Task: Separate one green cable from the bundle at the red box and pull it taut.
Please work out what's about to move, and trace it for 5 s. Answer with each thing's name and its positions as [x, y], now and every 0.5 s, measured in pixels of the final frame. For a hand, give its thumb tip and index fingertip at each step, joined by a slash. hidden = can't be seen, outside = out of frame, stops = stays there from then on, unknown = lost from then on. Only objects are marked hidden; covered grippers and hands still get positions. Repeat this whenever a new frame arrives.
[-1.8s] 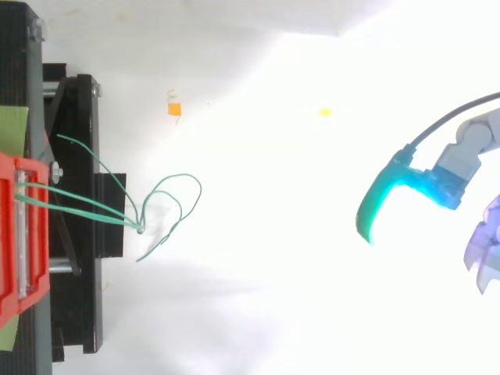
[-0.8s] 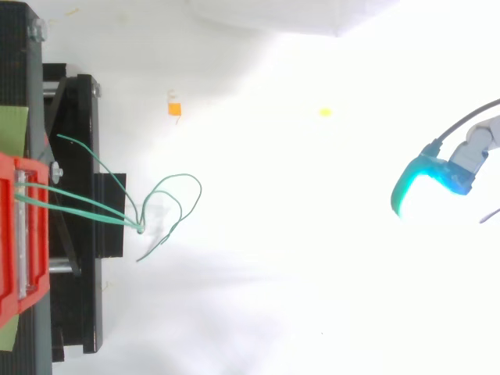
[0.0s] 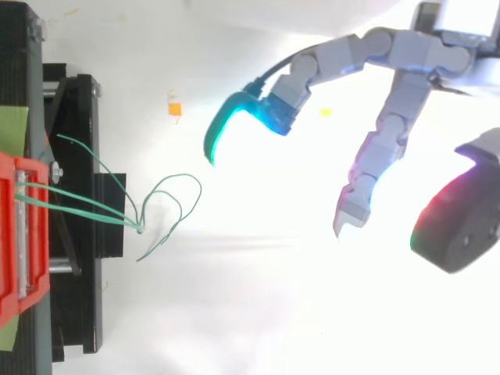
green cable bundle: [117, 205] [117, 205] [117, 205] [117, 205] [117, 205] [117, 205] [117, 205] [117, 205] [123, 214] [125, 216] [133, 218]
robot hand with glowing fingertips: [391, 231]/[223, 168] [350, 159]/[208, 151] [316, 114]/[204, 138] [249, 149]/[161, 161] [221, 183]/[149, 186] [203, 198]/[134, 197] [176, 216]/[105, 207] [166, 252]/[103, 233] [168, 281]/[114, 257] [169, 290]/[116, 263] [177, 297]/[127, 270]

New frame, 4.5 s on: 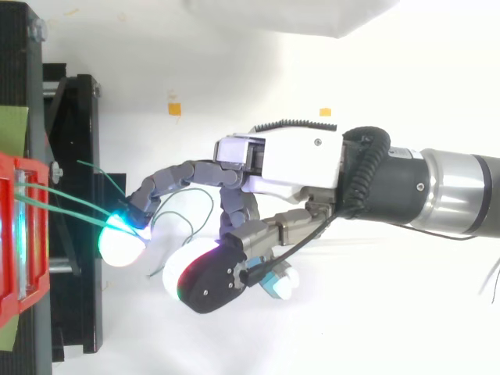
green cable bundle: [125, 216] [133, 218] [139, 218] [147, 213] [138, 189] [133, 180] [129, 177] [127, 179] [129, 188] [127, 205] [124, 213]
robot hand with glowing fingertips: [169, 290]/[116, 263] [177, 297]/[127, 270] [185, 304]/[136, 275] [193, 305]/[142, 275] [192, 265]/[143, 242] [185, 253]/[137, 224] [176, 250]/[130, 211] [170, 268]/[123, 211] [163, 310]/[118, 223] [164, 355]/[113, 242] [175, 363]/[118, 250]

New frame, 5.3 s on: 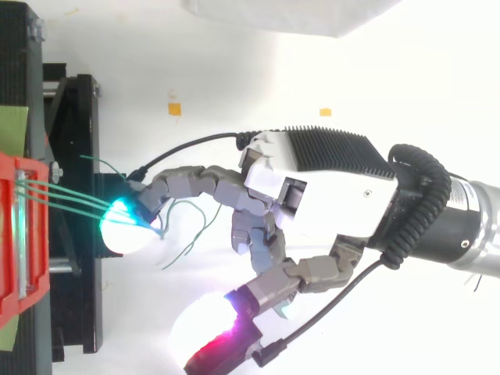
green cable bundle: [123, 213] [116, 220] [119, 217] [120, 204] [116, 204] stops
robot hand with glowing fingertips: [177, 363]/[116, 250] [162, 370]/[84, 270] [178, 363]/[95, 267] [191, 326]/[103, 245] [188, 315]/[103, 241] [187, 304]/[103, 239] [191, 295]/[105, 244] [192, 288]/[105, 243] [193, 281]/[105, 241] [193, 270]/[109, 233] [192, 266]/[113, 231]

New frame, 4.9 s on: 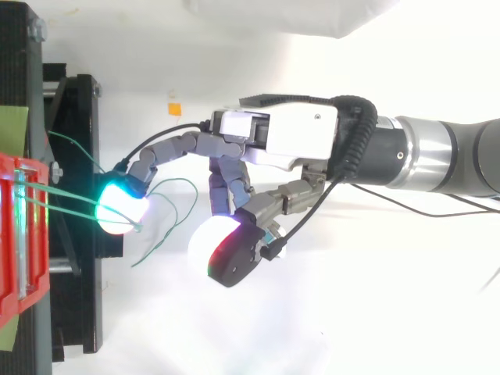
green cable bundle: [114, 205] [115, 205] [116, 206] [116, 208] [122, 217] [126, 219] [130, 220] [128, 207] [116, 183] [116, 208] [114, 199]
robot hand with glowing fingertips: [193, 266]/[112, 231] [191, 266]/[115, 232] [188, 266]/[117, 232] [180, 273]/[115, 235] [185, 301]/[107, 258] [192, 317]/[115, 277] [199, 334]/[122, 296] [197, 313]/[126, 277] [187, 252]/[125, 220] [185, 208]/[136, 183] [186, 207]/[140, 183]

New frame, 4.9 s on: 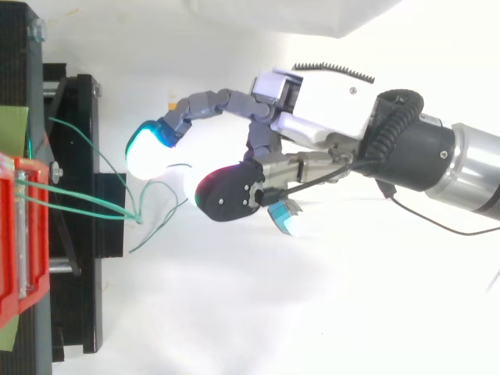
green cable bundle: [114, 198] [114, 207] [113, 214] [114, 215] [116, 221] [110, 235] [115, 255] [119, 264] [121, 272] [123, 286] [130, 304]
robot hand with glowing fingertips: [186, 198]/[141, 177] [184, 241]/[134, 204] [181, 279]/[124, 226] [175, 301]/[102, 225] [174, 324]/[83, 243] [187, 342]/[94, 267] [196, 349]/[103, 281] [205, 350]/[102, 296] [210, 362]/[105, 313] [212, 373]/[112, 331] [220, 373]/[120, 363]

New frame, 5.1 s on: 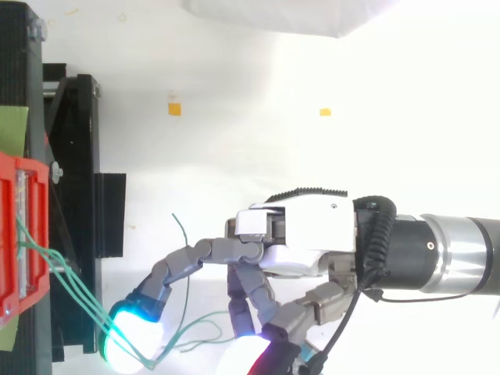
green cable bundle: [131, 308] [139, 289] [135, 232] [118, 213] [118, 196] [112, 223] [109, 224] [106, 223] [109, 227] [119, 236] [123, 239]
robot hand with glowing fingertips: [222, 373]/[122, 370] [209, 373]/[130, 373] [197, 365]/[123, 343] [169, 322]/[104, 276] [163, 286]/[116, 233] [159, 284]/[121, 224] [155, 309]/[119, 247] [148, 331]/[112, 253] [149, 356]/[108, 258] [153, 369]/[115, 271] [155, 371]/[121, 277]

